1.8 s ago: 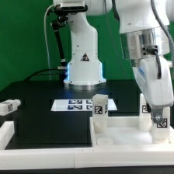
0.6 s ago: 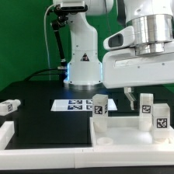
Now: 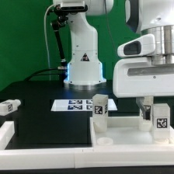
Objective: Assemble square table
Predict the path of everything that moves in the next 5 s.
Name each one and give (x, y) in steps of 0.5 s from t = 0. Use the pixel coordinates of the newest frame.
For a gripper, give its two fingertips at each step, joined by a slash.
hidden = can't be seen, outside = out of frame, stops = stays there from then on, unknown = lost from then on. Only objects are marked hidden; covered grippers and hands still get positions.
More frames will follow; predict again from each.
gripper: (151, 119)/outside (150, 119)/outside (145, 120)/outside (153, 119)/(169, 120) (154, 117)/(163, 121) (158, 116)/(164, 121) (155, 114)/(167, 124) (152, 115)/(170, 124) (156, 112)/outside (153, 114)/outside (146, 118)/outside

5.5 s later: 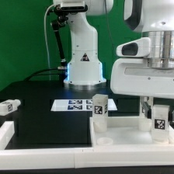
gripper: (154, 118)/(169, 120) (157, 119)/(168, 123) (161, 120)/(164, 124) (164, 120)/(168, 126) (158, 116)/outside (146, 120)/outside (154, 121)/(168, 122) (159, 120)/(163, 124) (162, 120)/(162, 124) (154, 118)/(172, 126) (149, 120)/outside

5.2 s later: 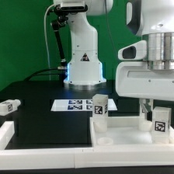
gripper: (149, 120)/outside (158, 120)/(168, 124) (165, 121)/(164, 125) (165, 121)/(164, 125) (164, 116)/outside (150, 120)/outside (158, 121)/(172, 123) (159, 121)/(169, 125) (164, 121)/(165, 126) (162, 120)/(162, 126) (151, 89)/(151, 94)

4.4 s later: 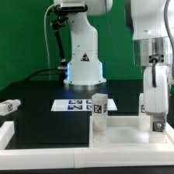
gripper: (162, 121)/(161, 127) (156, 96)/(156, 102) (149, 89)/(148, 94) (136, 87)/(137, 91) (109, 80)/(112, 81) (93, 83)/(107, 83) (47, 89)/(68, 89) (38, 92)/(62, 91) (9, 92)/(31, 93) (5, 97)/(26, 98) outside/(12, 103)

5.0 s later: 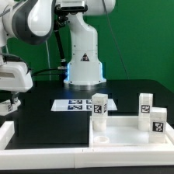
white table leg with tags: (8, 107) (8, 107) (8, 107) (8, 107) (8, 107) (7, 107) (7, 107) (7, 94) (7, 82) (8, 69) (23, 73)
gripper: outside/(12, 103) outside/(13, 101) outside/(11, 100) outside/(11, 102) outside/(14, 107) (3, 105)/(10, 106) (3, 105)/(10, 106) (4, 88)/(11, 88) outside/(8, 85) (2, 64)/(11, 63) (0, 65)/(10, 64)

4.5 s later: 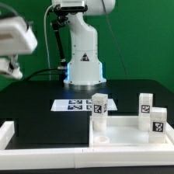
white table leg with tags: (8, 69) (23, 73) (38, 77) (58, 84) (98, 104) (106, 106) (115, 108) (105, 111) (102, 114) (104, 115) (103, 117)
gripper: (2, 64)/(11, 63) (0, 65)/(10, 64) (40, 72)/(52, 73) (49, 80)/(61, 81) (94, 102)/(107, 104) (94, 98)/(109, 100) (110, 107)/(125, 107) (96, 108)/(110, 110) (101, 112)/(114, 114) (101, 113)/(115, 115) (97, 114)/(111, 116)

